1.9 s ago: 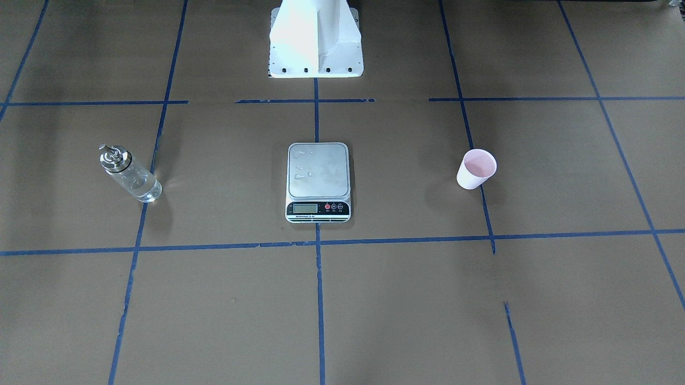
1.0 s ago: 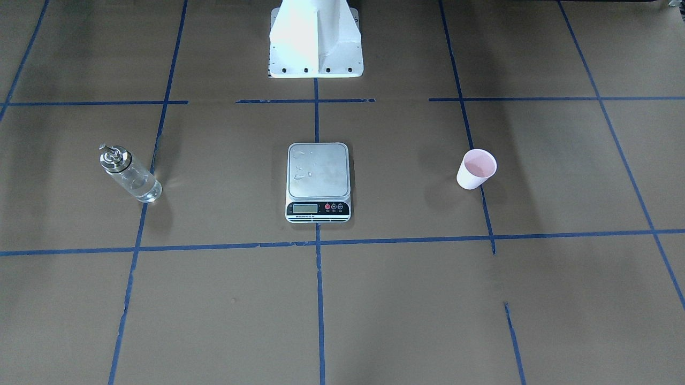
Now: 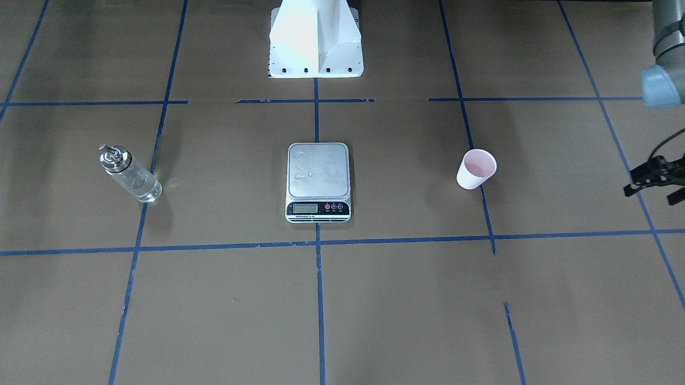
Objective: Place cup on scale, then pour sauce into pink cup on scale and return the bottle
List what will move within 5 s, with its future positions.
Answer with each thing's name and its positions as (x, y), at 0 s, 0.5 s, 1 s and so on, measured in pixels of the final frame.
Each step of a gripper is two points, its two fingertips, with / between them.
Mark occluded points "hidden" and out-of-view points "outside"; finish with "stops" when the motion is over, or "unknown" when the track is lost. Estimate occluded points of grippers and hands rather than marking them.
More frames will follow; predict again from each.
pink cup: (476, 169) (476, 169) (476, 169) (476, 169) (465, 167) (449, 165) (427, 163) (387, 161) (347, 159) (315, 157) (315, 158)
robot's left gripper: (669, 201)/(629, 193) (539, 172)/(503, 168) (524, 162)/(490, 159) (520, 163)/(486, 161) (503, 162)/(479, 160) (477, 160)/(476, 160) (434, 159)/(433, 159) (376, 144)/(375, 144) (338, 148)/(337, 148) (328, 148)/(327, 148) (328, 150)/(326, 151)

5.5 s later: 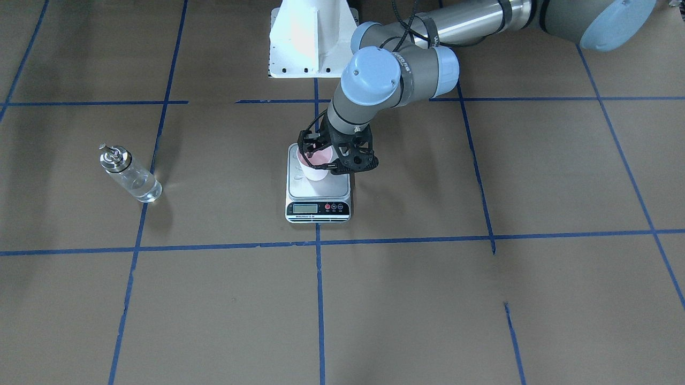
robot's left gripper: (340, 150)/(311, 153) (374, 120)/(336, 121) (406, 119)/(366, 117) (424, 136)/(383, 135) (430, 148)/(389, 149) (459, 168)/(418, 165) (484, 176)/(442, 173) (493, 180)/(450, 175) stops
robot's right gripper: outside outside (52, 133)/(13, 144) (134, 129)/(99, 138) (162, 139)/(126, 145) (156, 150)/(119, 153) (159, 152)/(121, 154) (158, 158)/(119, 159) (166, 163)/(128, 165) (162, 169)/(123, 170) (161, 170)/(122, 171)

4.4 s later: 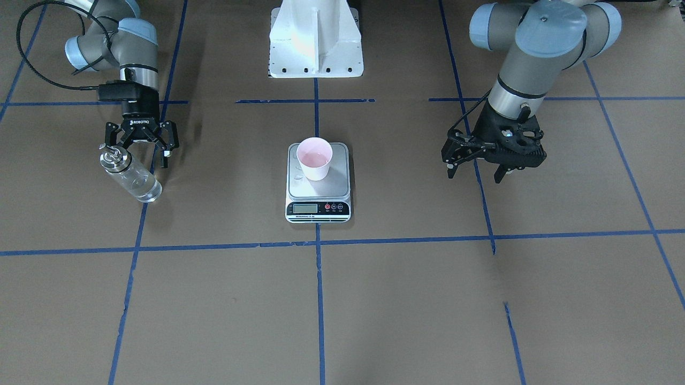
clear bottle with metal spout: (132, 175) (129, 176) (127, 176) (126, 176) (129, 176) (136, 175) (144, 173) (171, 171) (198, 168) (226, 165) (239, 159)
robot's right gripper: (163, 168)/(125, 170) (161, 170)/(122, 170) (154, 175)/(115, 175) (149, 184)/(110, 183) (151, 190)/(113, 189) (152, 194)/(124, 194) (162, 194)/(132, 194) (192, 193)/(160, 193) (215, 188)/(182, 187) (236, 184)/(206, 182) (243, 180)/(217, 174)

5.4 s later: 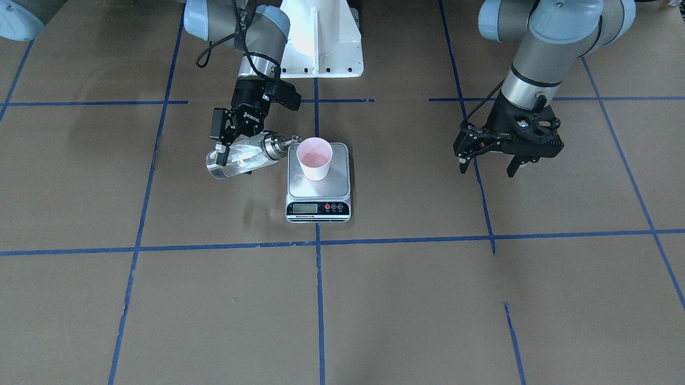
clear bottle with metal spout: (247, 155) (247, 155) (246, 154) (246, 154) (246, 154) (246, 154) (245, 153) (243, 150) (240, 146) (237, 143) (234, 139)
robot's left gripper: (507, 174)/(463, 170) (512, 176)/(468, 172) (513, 177)/(468, 172) (514, 177)/(469, 172) (513, 177)/(469, 173) (520, 176)/(476, 172) (555, 180)/(509, 172) (581, 180)/(534, 169) (586, 180)/(538, 170) (590, 179)/(543, 169) (599, 179)/(552, 168)
robot's right gripper: (245, 174)/(222, 167) (239, 171)/(221, 164) (235, 171)/(222, 164) (231, 171)/(222, 164) (230, 169)/(225, 163) (228, 169)/(226, 163) (227, 169)/(227, 163) (225, 165)/(227, 160) (223, 161)/(224, 155) (218, 159)/(220, 152) (216, 155)/(216, 147)

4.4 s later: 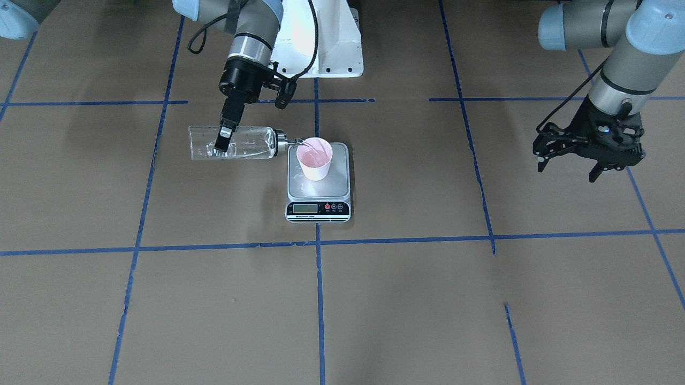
clear bottle with metal spout: (238, 143) (235, 140) (232, 137) (228, 137) (224, 138) (212, 139) (189, 147) (160, 162) (154, 169) (151, 176) (148, 182)
robot's left gripper: (588, 179)/(541, 169) (598, 179)/(551, 168) (600, 178)/(552, 168) (600, 178)/(552, 167) (605, 178)/(557, 168) (606, 179)/(557, 168) (614, 180)/(565, 170) stops
robot's right gripper: (219, 159)/(221, 152) (215, 155)/(216, 148) (218, 156)/(211, 147) (222, 157)/(204, 147) (234, 158)/(206, 153) (227, 162)/(196, 159) (206, 170)/(176, 167) (178, 184)/(150, 179) (173, 199)/(147, 194) (170, 203)/(143, 199) (167, 203)/(141, 199)

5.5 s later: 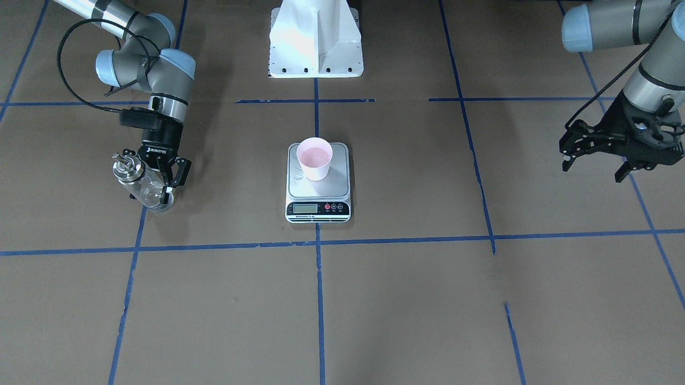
robot's left gripper: (614, 179)/(566, 168) (614, 178)/(565, 168) (614, 178)/(565, 167) (615, 178)/(566, 167) (616, 177)/(568, 167) (616, 179)/(568, 168) (620, 181)/(571, 170) (671, 193)/(620, 179) outside outside outside
robot's right gripper: (162, 204)/(136, 199) (163, 202)/(128, 196) (165, 196)/(127, 190) (167, 168)/(128, 165) (146, 149)/(106, 147) (116, 152)/(74, 152) (65, 169)/(20, 170) outside outside outside outside

